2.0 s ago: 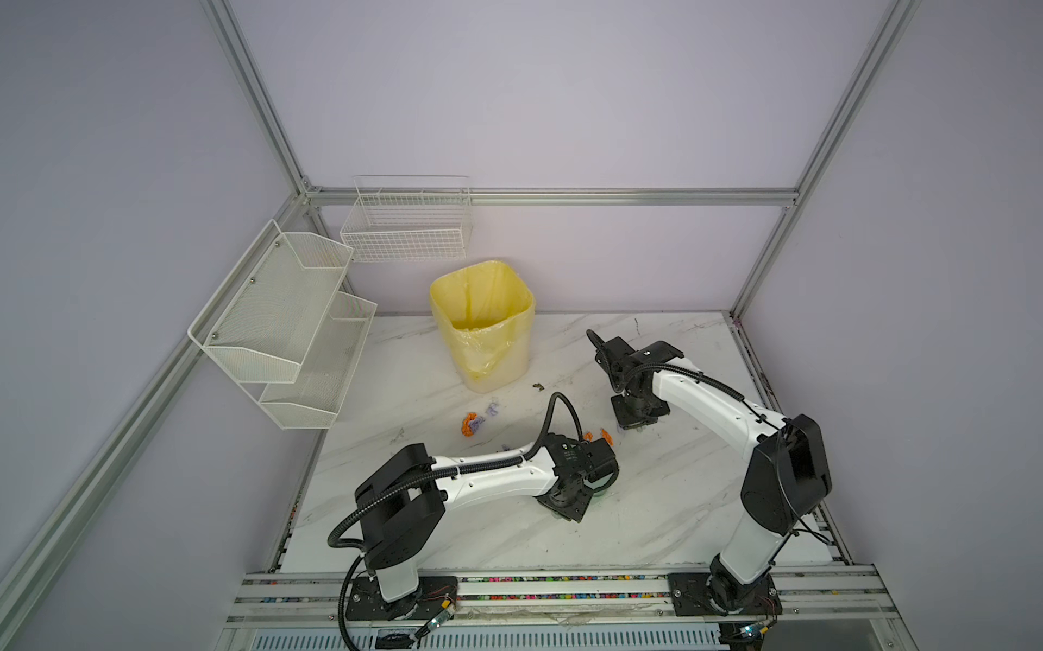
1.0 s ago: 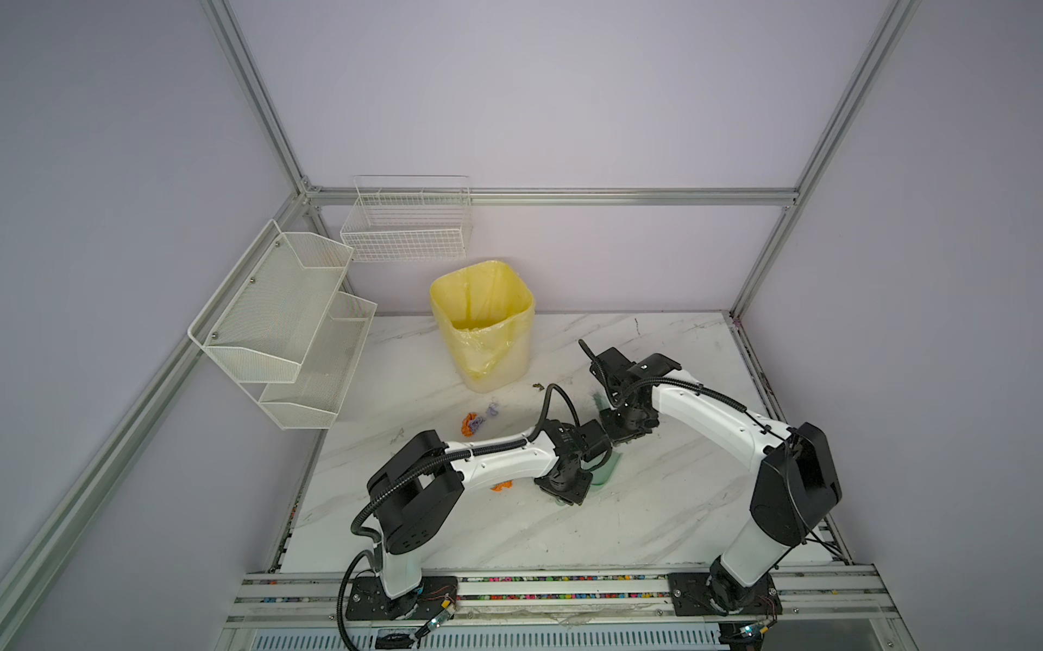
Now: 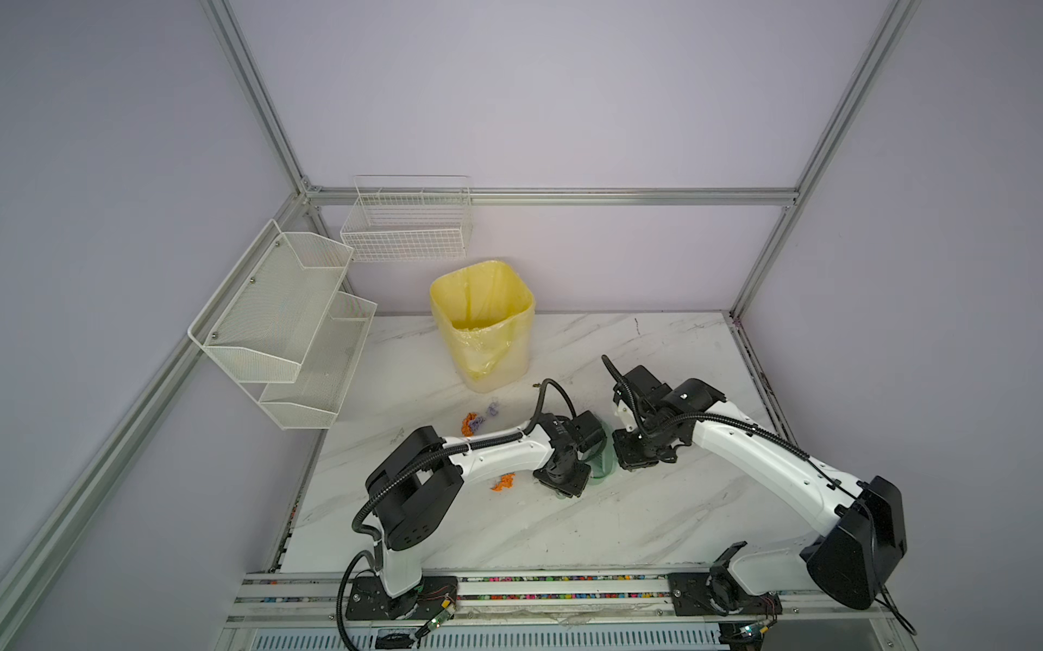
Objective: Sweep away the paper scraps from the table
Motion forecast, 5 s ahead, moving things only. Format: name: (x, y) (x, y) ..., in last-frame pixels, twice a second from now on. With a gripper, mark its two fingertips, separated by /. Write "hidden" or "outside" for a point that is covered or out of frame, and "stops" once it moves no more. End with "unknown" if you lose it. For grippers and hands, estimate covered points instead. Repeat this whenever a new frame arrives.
green dustpan: (590, 456) (590, 451) (592, 447) (591, 445) (590, 440) (589, 434) (592, 420) (580, 388) (561, 357) (540, 328) (526, 317)
green hand brush: (606, 443) (608, 427) (613, 410) (620, 385) (634, 370) (635, 378) (632, 386) (627, 393) stops
orange paper scrap: hidden hidden hidden hidden hidden hidden hidden hidden (545, 355) (521, 330) (510, 320)
purple paper scrap: hidden hidden hidden hidden hidden hidden (585, 433) (572, 403) (548, 370) (531, 340) (521, 328)
robot's left gripper: (563, 486)/(572, 490) (563, 482)/(572, 485) (561, 474)/(570, 478) (562, 472)/(571, 476) (559, 469)/(568, 473) (555, 467)/(565, 471) (558, 457)/(567, 461) (551, 425)/(561, 428) (537, 396)/(547, 398) (522, 365)/(532, 365) (512, 356)/(521, 355)
robot's right gripper: (620, 464)/(625, 463) (625, 455)/(630, 454) (627, 435)/(632, 434) (626, 410)/(632, 411) (640, 396)/(645, 397) (642, 403)/(647, 404) (636, 410)/(641, 411) (634, 415)/(639, 416) stops

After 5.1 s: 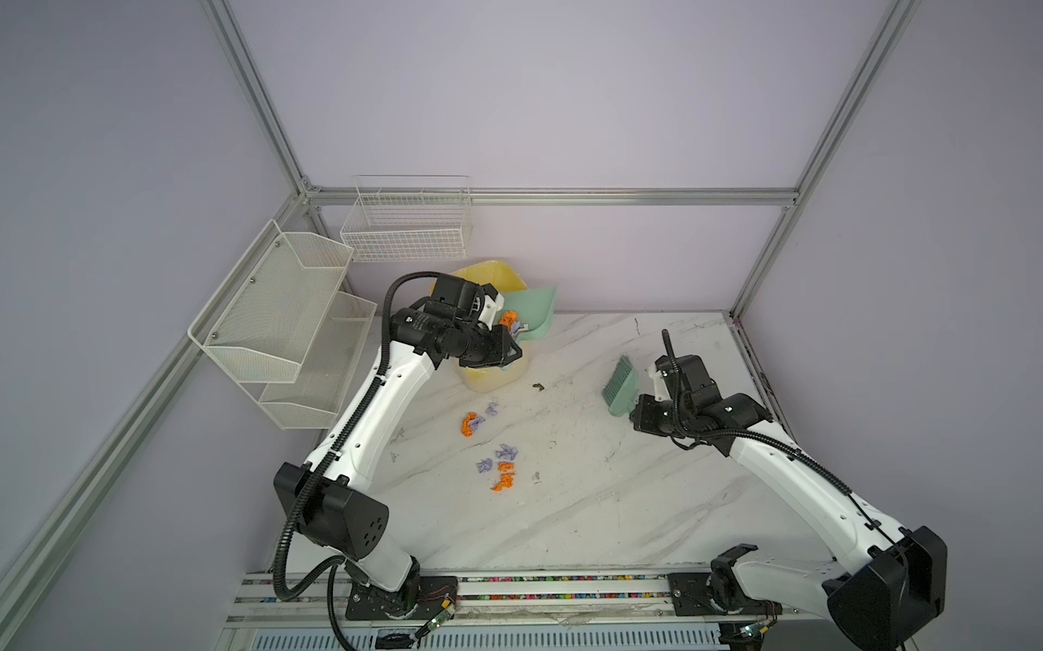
green dustpan: (523, 316) (508, 301) (495, 283) (494, 277) (487, 272) (481, 256) (477, 251) (477, 254) (475, 287) (465, 314) (447, 352)
green hand brush: (623, 391) (621, 389) (621, 389) (623, 387) (621, 387) (621, 387) (619, 387) (614, 389) (603, 390) (578, 393) (550, 408)
orange paper scrap: (508, 319) (497, 306) (484, 290) (482, 283) (476, 288) hidden hidden hidden hidden hidden hidden
purple paper scrap: (520, 327) (507, 312) (492, 298) hidden hidden hidden hidden hidden hidden hidden hidden
robot's left gripper: (512, 354)/(520, 353) (502, 339)/(510, 336) (491, 317)/(496, 313) (493, 312)/(496, 306) (488, 308)/(489, 301) (485, 293)/(483, 286) (483, 291)/(480, 285) (483, 295)/(480, 288) (477, 320)/(478, 315) (466, 356)/(470, 351) (445, 390)/(452, 386)
robot's right gripper: (631, 416)/(635, 417) (630, 415)/(634, 416) (629, 415)/(634, 416) (630, 414)/(634, 415) (629, 415)/(633, 416) (629, 415)/(633, 416) (628, 415)/(633, 416) (625, 416)/(629, 417) (615, 416)/(619, 417) (595, 416)/(599, 417) (572, 432)/(576, 432)

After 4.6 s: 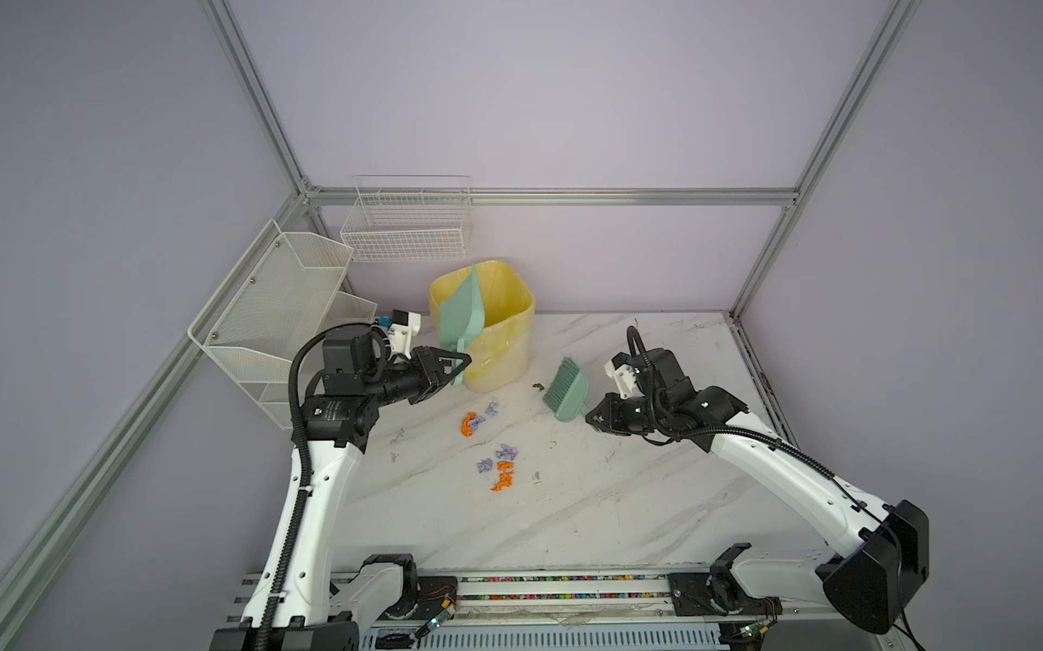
green dustpan: (461, 321) (441, 364) (426, 401) (424, 408) (427, 408) (448, 412) (492, 425) (525, 448) (543, 468) (551, 484) (560, 501)
green hand brush: (570, 394) (543, 414) (517, 436) (495, 464) (493, 467) (537, 450) (579, 428) (598, 406) (620, 388) (643, 381) (650, 383)
orange paper scrap: (504, 477) (504, 477) (504, 477) (505, 476) (510, 474) (544, 468) (577, 462) stops
purple paper scrap: (484, 465) (484, 465) (484, 465) hidden hidden hidden hidden hidden (592, 435) stops
purple paper scrap: (507, 452) (507, 452) (507, 452) (507, 452) (514, 451) hidden hidden hidden (608, 433) stops
robot's left gripper: (464, 363)/(469, 359) (440, 406)/(447, 403) (434, 446)/(442, 442) (430, 451)/(439, 446) (431, 451)/(440, 447) (448, 452)/(456, 448) (488, 465)/(497, 463) (516, 492)/(526, 492) (526, 510)/(536, 512) (530, 524)/(540, 527) (531, 541)/(541, 546)
robot's right gripper: (586, 419)/(590, 420) (567, 436)/(571, 436) (536, 460)/(540, 460) (512, 487)/(516, 487) (502, 492)/(507, 492) (550, 466)/(554, 466) (602, 450)/(606, 451) (608, 422)/(612, 423) (629, 411)/(634, 413) (652, 404)/(657, 404) (657, 407)/(662, 407)

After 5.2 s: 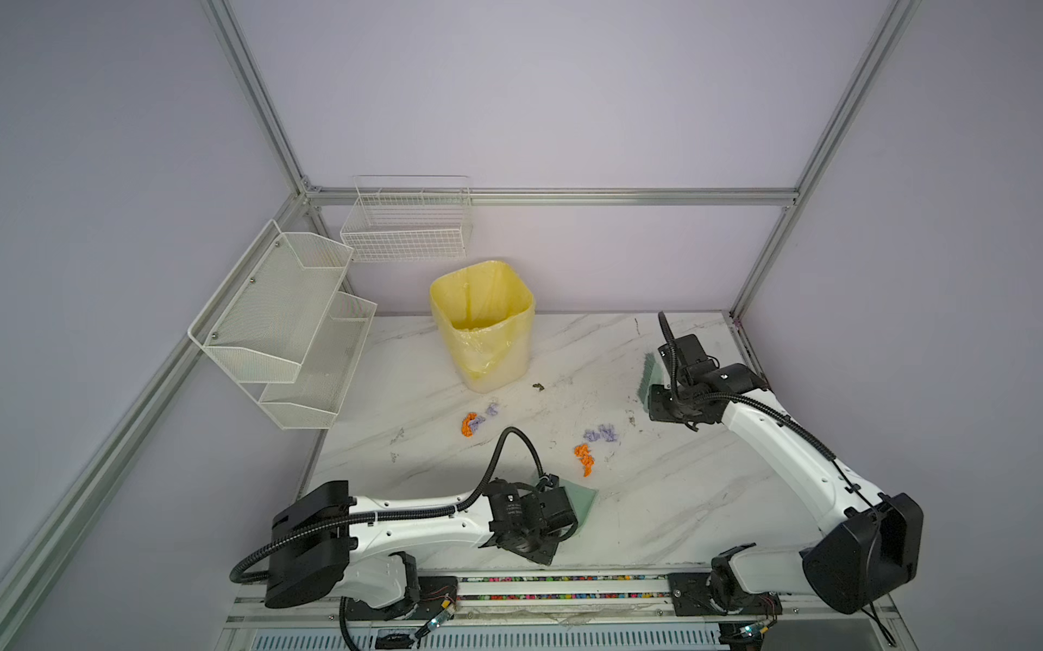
green dustpan: (564, 506) (574, 502) (577, 493) (577, 487) (575, 480) (572, 473) (572, 468) (570, 454) (567, 444) (563, 441) (559, 424)
green hand brush: (652, 384) (648, 389) (636, 395) (606, 407) (583, 426) (580, 436) (584, 411) (599, 395) (612, 386) (618, 393) (619, 400)
orange paper scrap: (583, 459) (583, 459) (583, 458) (574, 453) (573, 466) (579, 486) (578, 479) (578, 469) (575, 460) (570, 456) (567, 440)
purple paper scrap: (592, 435) (592, 435) (592, 435) (585, 441) (578, 461) (575, 478) (575, 473) (573, 460) (570, 450) (565, 443) (562, 427)
purple paper scrap: (608, 433) (608, 433) (608, 433) (596, 442) (586, 461) (582, 477) (582, 471) (579, 458) (575, 448) (570, 443) (569, 428)
robot's left gripper: (535, 544)/(545, 548) (545, 543)/(554, 547) (548, 531)/(558, 535) (548, 520)/(558, 523) (547, 513)/(556, 517) (545, 507)/(554, 510) (545, 501)/(555, 503) (547, 488)/(556, 491) (543, 483)/(552, 486) (534, 484)/(544, 487) (534, 466)/(544, 468)
robot's right gripper: (657, 409)/(663, 409) (655, 413)/(660, 413) (644, 415)/(649, 414) (622, 424)/(626, 423) (591, 448)/(595, 447) (595, 461)/(600, 460) (592, 435)/(597, 436) (607, 412)/(611, 413) (616, 413)/(620, 414) (623, 417)/(627, 418) (624, 425)/(628, 426)

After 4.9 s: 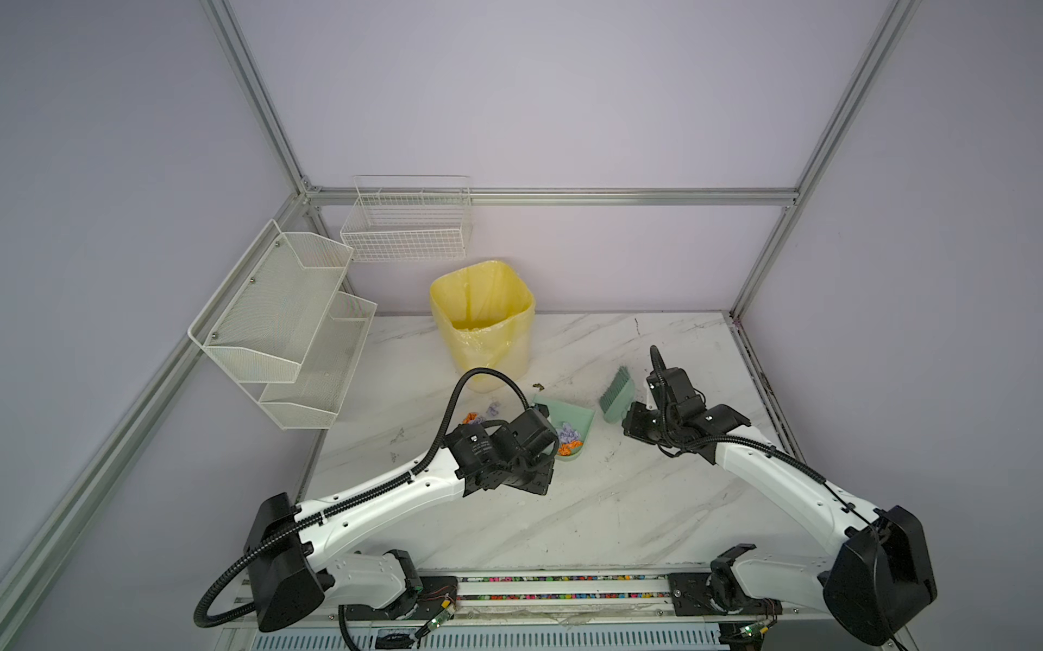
green dustpan: (561, 431) (554, 404) (549, 370) (544, 336) (525, 312) (509, 293) (501, 281) (491, 273) (483, 265) (483, 270) (475, 308)
orange paper scrap: (569, 448) (561, 420) (556, 384) (552, 349) (533, 321) (516, 299) (510, 288) hidden hidden hidden hidden
purple paper scrap: (564, 435) (556, 407) (545, 376) (534, 345) (514, 320) (498, 300) (492, 291) (487, 290) hidden hidden hidden
purple paper scrap: (570, 435) (564, 409) (553, 374) (542, 339) (522, 314) (507, 295) (498, 285) (491, 283) hidden hidden hidden
robot's left gripper: (536, 472)/(546, 475) (533, 445)/(543, 448) (529, 405)/(539, 407) (526, 376)/(536, 377) (515, 351)/(525, 350) (511, 329)/(519, 326) (508, 323)/(512, 317) (496, 299)/(495, 292) (493, 297)/(489, 290) (494, 303)/(491, 296) (480, 353)/(484, 347)

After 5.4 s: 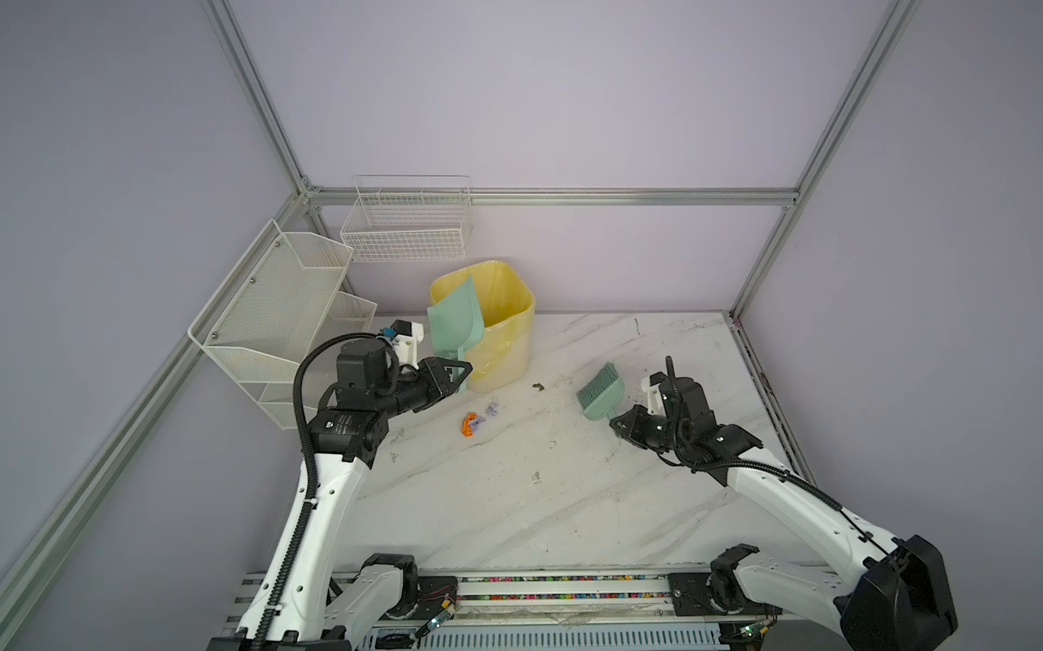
green dustpan: (456, 327) (435, 349) (414, 373) (405, 391) (399, 399) (400, 399) (407, 400) (420, 404) (443, 412) (462, 422) (468, 423)
green hand brush: (603, 395) (585, 402) (549, 418) (513, 430) (471, 433) (450, 428) (475, 415) (504, 418) (537, 413) (544, 398) (525, 392)
orange paper scrap: (468, 425) (468, 425) (468, 425) (468, 425) hidden (468, 425) hidden hidden (517, 428) (535, 429) (535, 428)
purple paper scrap: (486, 415) (486, 415) (486, 415) (486, 415) (486, 415) (487, 414) (491, 412) hidden (515, 402) (510, 400) hidden
robot's left gripper: (464, 371)/(470, 367) (442, 392)/(450, 388) (426, 419)/(435, 415) (413, 435)/(423, 430) (408, 442)/(417, 436) (411, 444)/(420, 438) (415, 443)/(423, 438) (420, 443)/(429, 438) (447, 455)/(455, 451) (464, 462)/(473, 458) (469, 465)/(478, 461)
robot's right gripper: (611, 423)/(615, 425) (597, 428)/(600, 430) (563, 444)/(567, 445) (529, 454)/(533, 455) (483, 458)/(487, 459) (458, 453)/(462, 454) (492, 430)/(495, 432) (519, 432)/(522, 434) (558, 437)/(561, 440) (560, 418)/(562, 421) (532, 410)/(535, 413)

